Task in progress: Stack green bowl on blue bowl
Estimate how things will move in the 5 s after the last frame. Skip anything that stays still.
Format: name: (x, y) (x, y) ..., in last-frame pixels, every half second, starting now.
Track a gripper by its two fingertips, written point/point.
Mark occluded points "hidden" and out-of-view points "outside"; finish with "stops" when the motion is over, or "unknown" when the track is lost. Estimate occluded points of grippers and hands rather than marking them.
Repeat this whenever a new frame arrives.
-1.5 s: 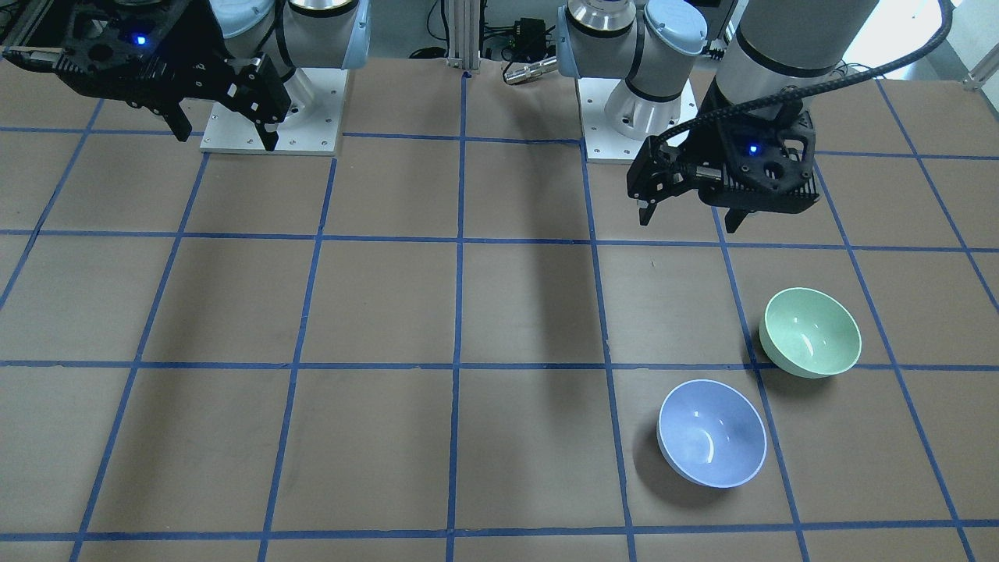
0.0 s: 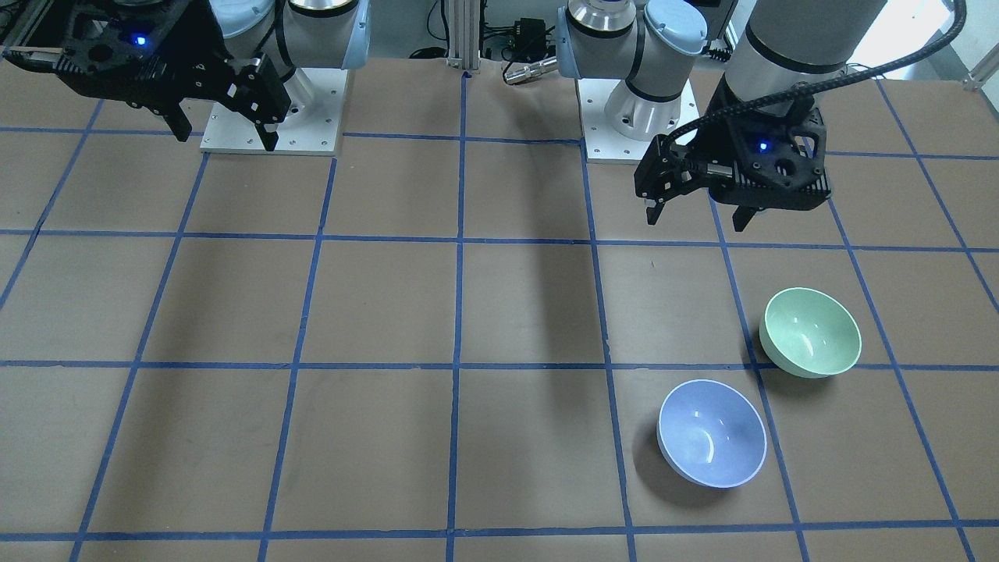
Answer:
robot's left gripper: (732, 226)/(653, 220) (782, 237)/(706, 234) (859, 253)/(789, 255) (901, 272)/(835, 270) (923, 289)/(861, 284) (903, 308)/(846, 303) (884, 328)/(830, 321) (874, 336)/(822, 328) (868, 336)/(818, 329) (848, 333)/(815, 329) (833, 330)/(828, 329)

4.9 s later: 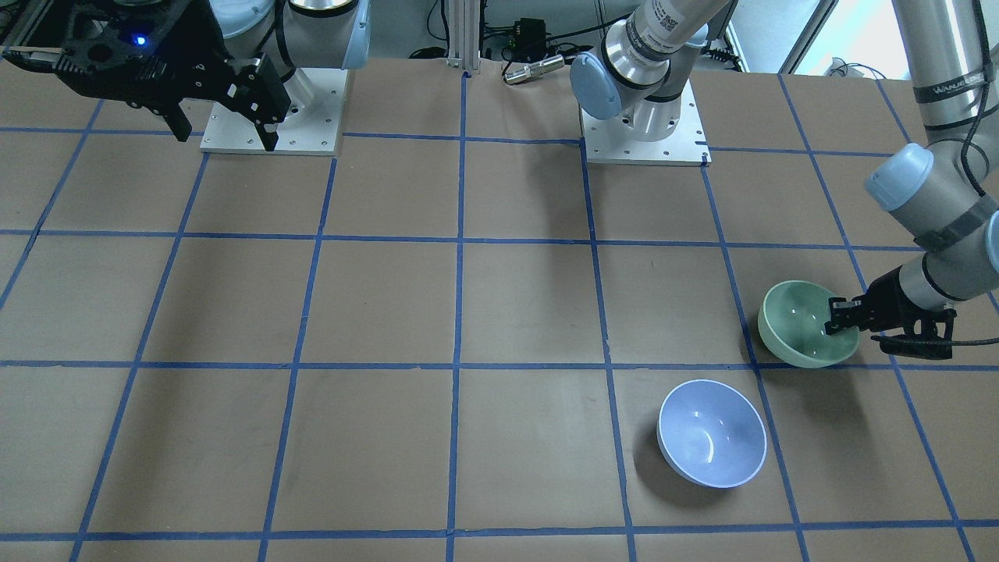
green bowl: (807, 323) (811, 315) (815, 307) (817, 305) (811, 321) (805, 337) (796, 354) (771, 380) (746, 406) (736, 414) (727, 422)
robot's left gripper: (834, 331)/(825, 330) (834, 324)/(830, 324) (838, 315)/(836, 315) (846, 309)/(843, 309) (851, 309)/(848, 309) (854, 327)/(851, 327) (821, 352)/(818, 352) (785, 376)/(782, 376) (771, 400)/(769, 400) (768, 407)/(759, 409) (779, 406)/(752, 412)

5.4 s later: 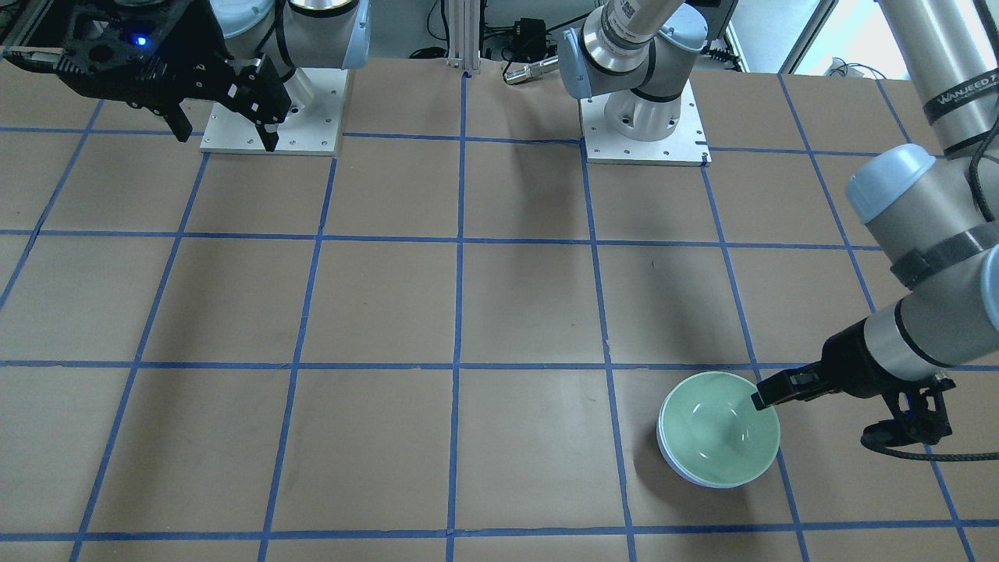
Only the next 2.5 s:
robot's left gripper: (796, 395)/(755, 403) (773, 346)/(705, 347) (753, 276)/(677, 273) (737, 231)/(660, 223) (741, 214)/(662, 206) (744, 213)/(665, 204)

